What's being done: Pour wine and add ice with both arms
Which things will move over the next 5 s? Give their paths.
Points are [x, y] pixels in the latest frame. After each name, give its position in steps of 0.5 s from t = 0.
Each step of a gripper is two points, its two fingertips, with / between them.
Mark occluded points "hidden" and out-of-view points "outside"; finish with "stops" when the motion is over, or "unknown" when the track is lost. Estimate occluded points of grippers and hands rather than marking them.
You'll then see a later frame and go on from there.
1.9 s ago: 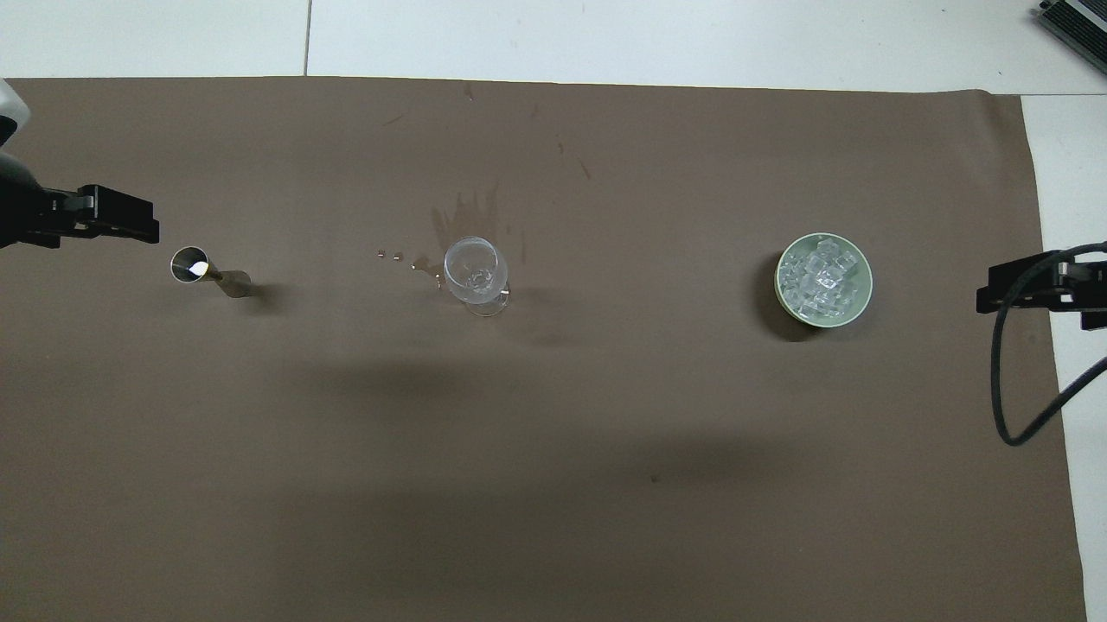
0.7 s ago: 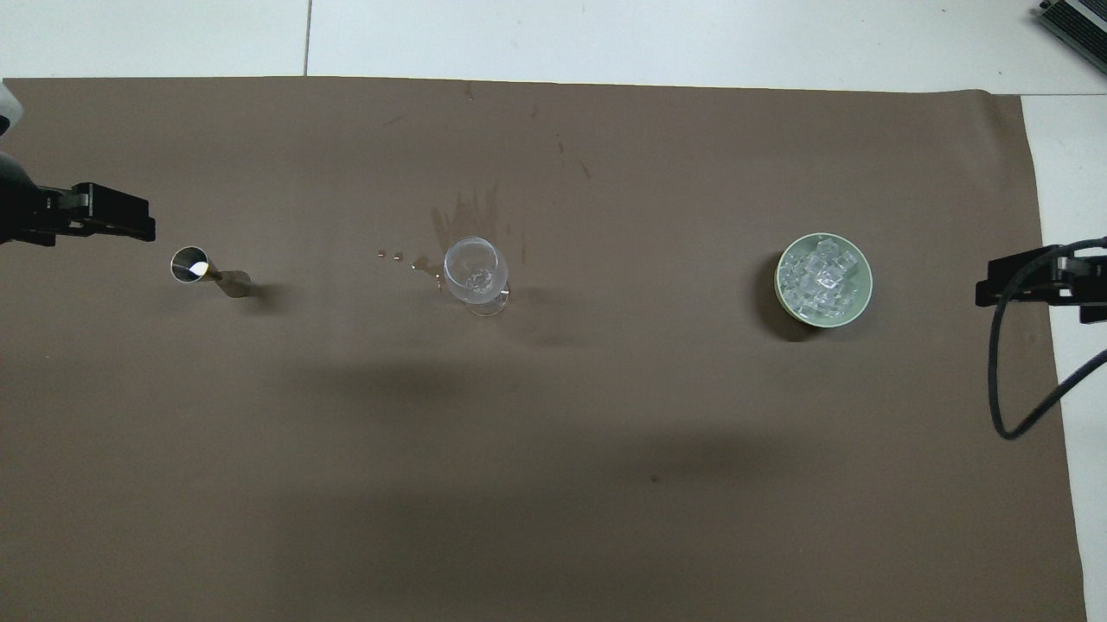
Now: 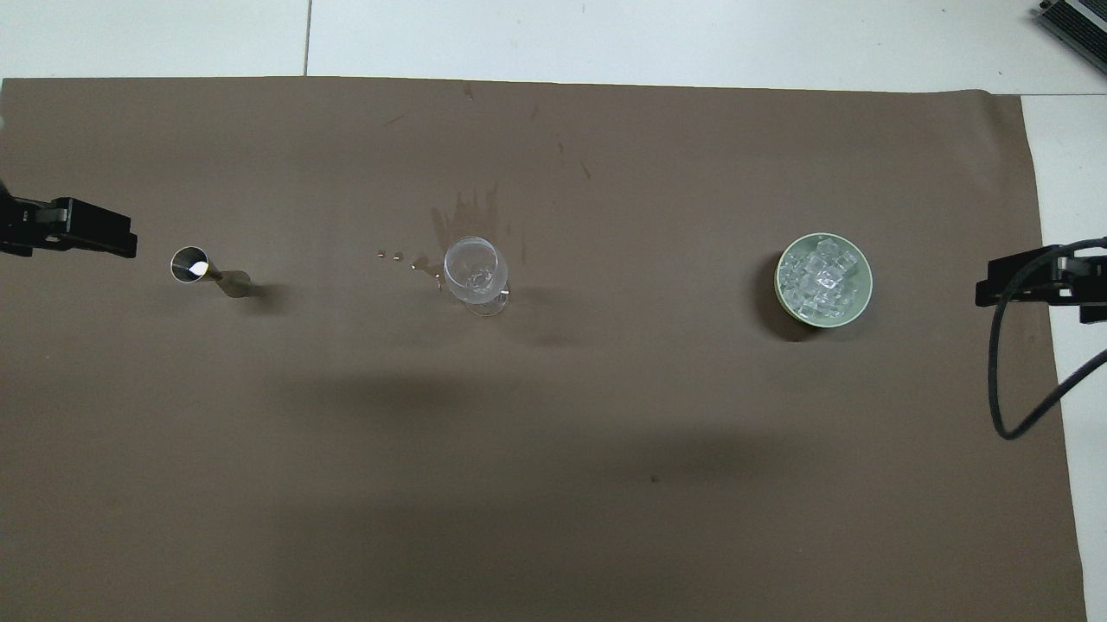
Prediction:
robot's left gripper: [116, 249]/[18, 242] [82, 232]/[1, 214] [49, 235]/outside [64, 266]/[40, 215] [95, 295]/[88, 237] [166, 302]/[166, 255] [183, 296]/[185, 254] [187, 285]/[185, 237] [189, 298]/[188, 251] [207, 293]/[206, 250] [218, 287]/[216, 249]

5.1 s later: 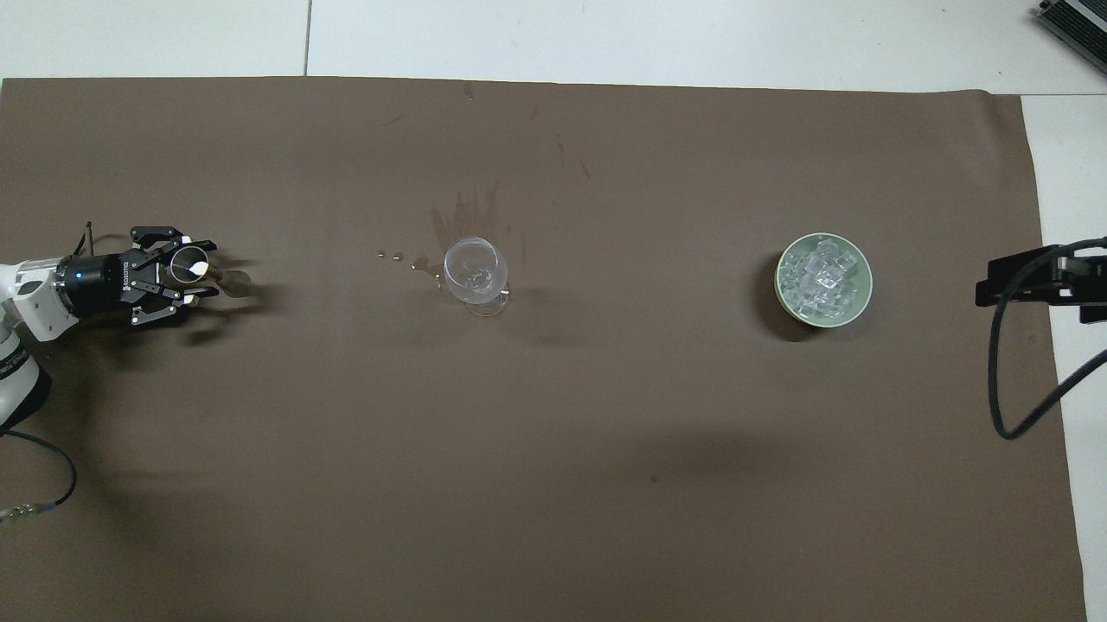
metal jigger: [209, 273] [209, 273] [209, 273] [209, 273] [212, 270] [216, 257] [242, 232] [292, 225] [329, 220] [366, 233] [383, 234]
robot's left gripper: [219, 288]/[217, 250] [222, 287]/[219, 252] [225, 285]/[223, 258] [225, 281]/[223, 263] [227, 278]/[225, 264] [224, 255]/[223, 240] [275, 246]/[276, 230] [309, 232]/[312, 215] [362, 232]/[363, 214] [381, 247]/[383, 230] [401, 249]/[403, 232]

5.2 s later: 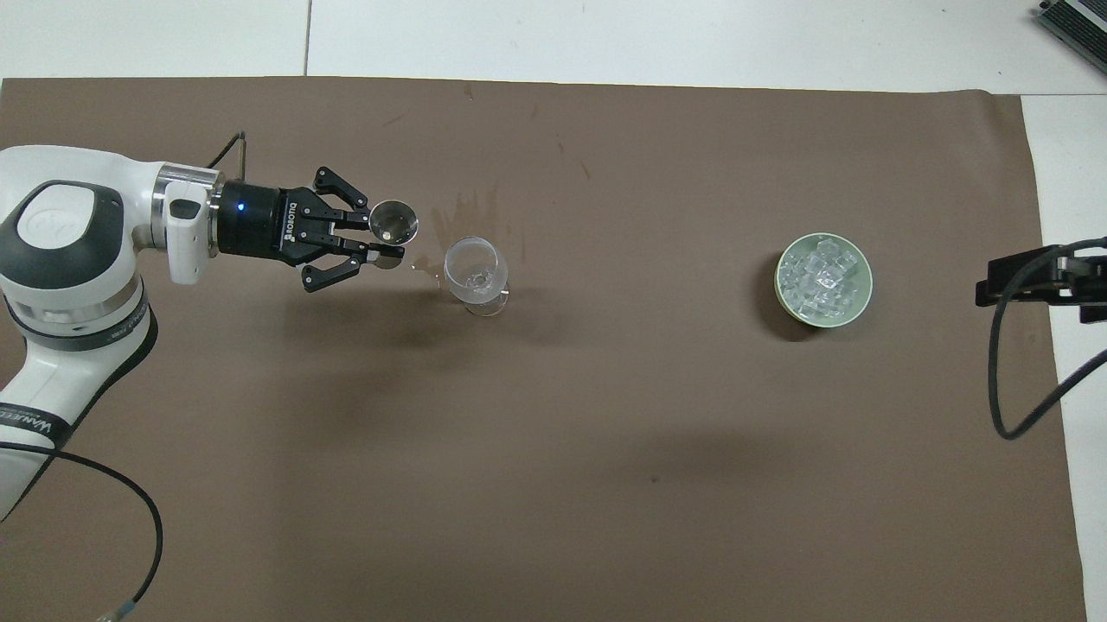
metal jigger: [391, 235] [410, 242] [405, 251] [416, 256] [405, 252] [419, 254] stops
robot's left gripper: [410, 249]/[411, 232] [418, 257]/[420, 241] [411, 266]/[412, 249] stops

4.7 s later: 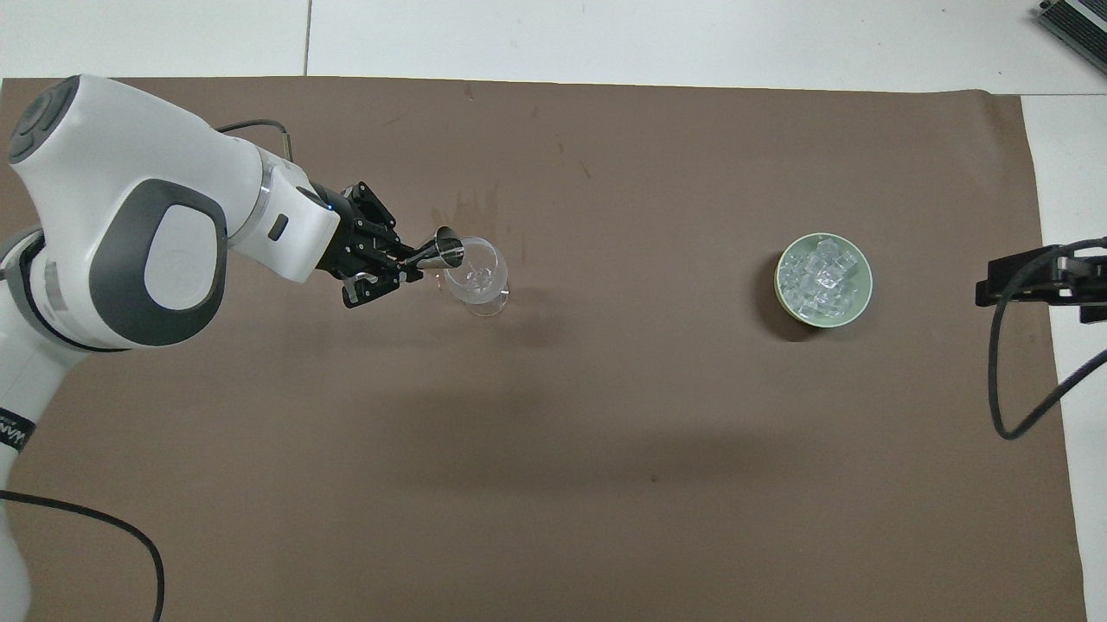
metal jigger: [426, 257] [424, 254] [427, 256] [427, 256] [429, 261] [427, 261] [426, 262] [425, 264] [422, 264] [327, 230] [216, 240]
robot's left gripper: [414, 272]/[413, 256] [414, 273]/[413, 257] [415, 270]/[413, 254] [418, 272]/[416, 256] [411, 278]/[410, 261] [414, 280]/[411, 264] [407, 282]/[403, 266] [404, 284]/[400, 268] [399, 282]/[395, 266] [316, 251]/[312, 235] [200, 246]/[200, 230]

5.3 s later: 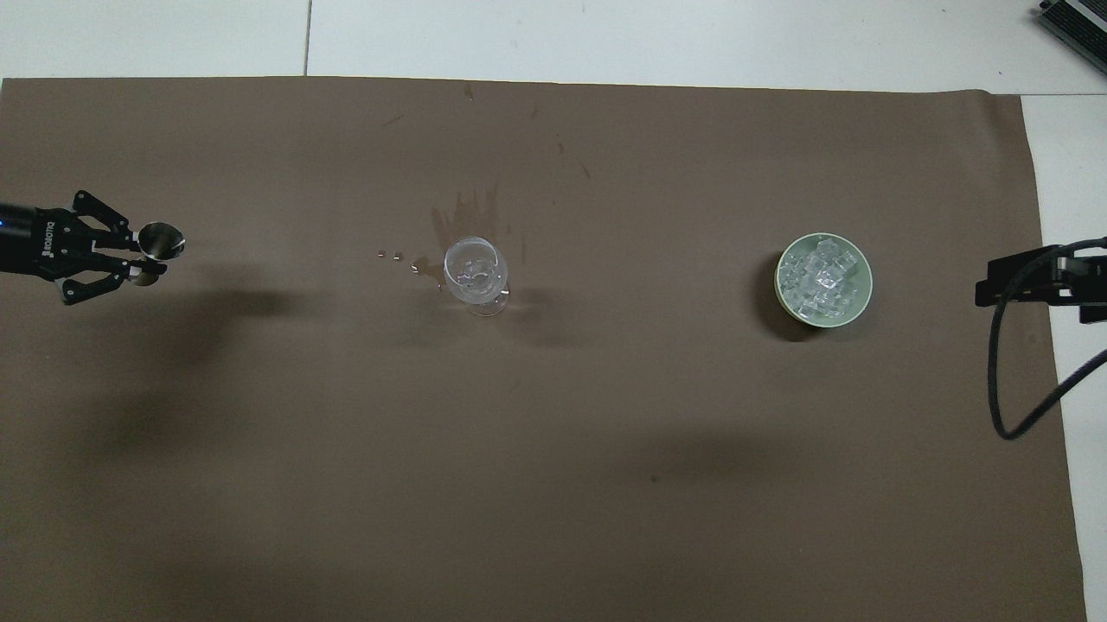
metal jigger: [154, 252] [170, 273] [172, 273] [176, 276] [178, 277] stops
robot's left gripper: [164, 266]/[165, 252] [187, 284]/[187, 270] [189, 282]/[188, 268] [192, 284]/[191, 270] [196, 286]/[195, 273] [196, 291]/[195, 269] [194, 303]/[193, 274] [150, 306]/[149, 270] [85, 292]/[89, 255] [116, 265]/[111, 227] [128, 251]/[91, 225]
robot's right gripper: [1081, 311]/[983, 295] [1047, 283]/[955, 273] [936, 237]/[861, 241] [878, 240]/[814, 254] [858, 265]/[798, 280] [856, 273]/[799, 287] [851, 270]/[806, 280] [849, 268]/[806, 275] [843, 271]/[809, 276] [835, 272]/[814, 275] [837, 266]/[816, 270]

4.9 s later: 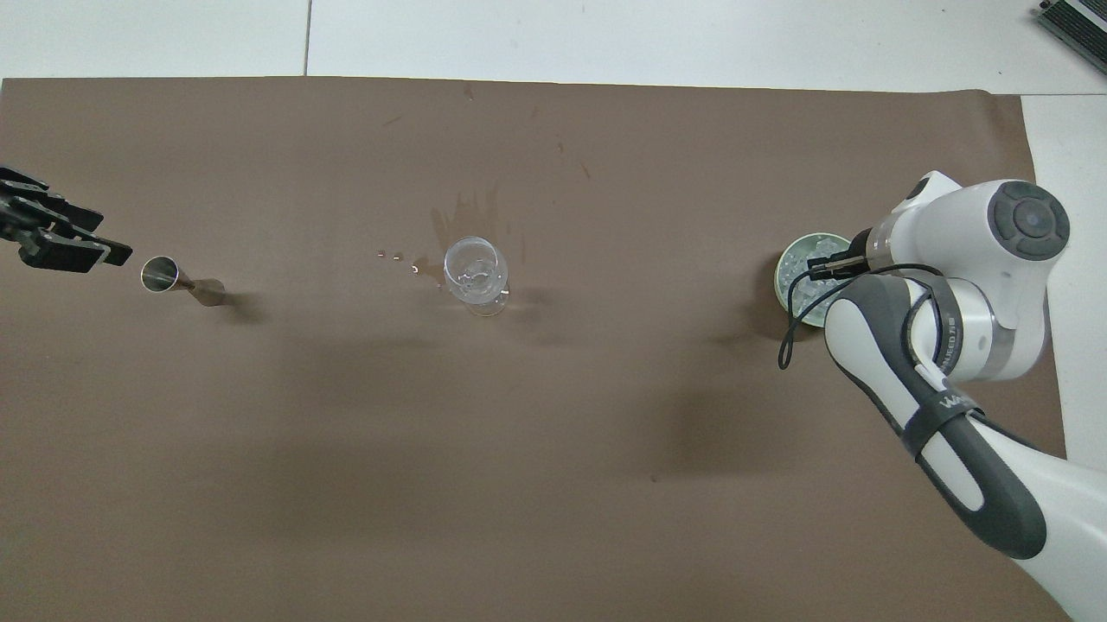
clear ice cube: hidden [846, 259] [835, 247] [768, 248] [588, 271] [540, 278] hidden hidden hidden hidden hidden
robot's left gripper: [125, 253]/[94, 224] [119, 238]/[60, 235] [105, 255]/[25, 257] [96, 267]/[2, 272] [112, 255]/[10, 260] [138, 246]/[40, 246] [140, 244]/[41, 244] [153, 241]/[64, 247] [143, 253]/[51, 254] [129, 252]/[32, 251] [126, 252]/[29, 250]
robot's right gripper: [836, 268]/[814, 271] [859, 247]/[836, 251] [845, 230]/[819, 233] [705, 251]/[678, 249] [567, 271]/[539, 266] [499, 239]/[472, 232] [477, 247]/[449, 241] [479, 248]/[452, 243] [482, 246]/[455, 242] [482, 247]/[453, 243] [491, 249]/[444, 241]

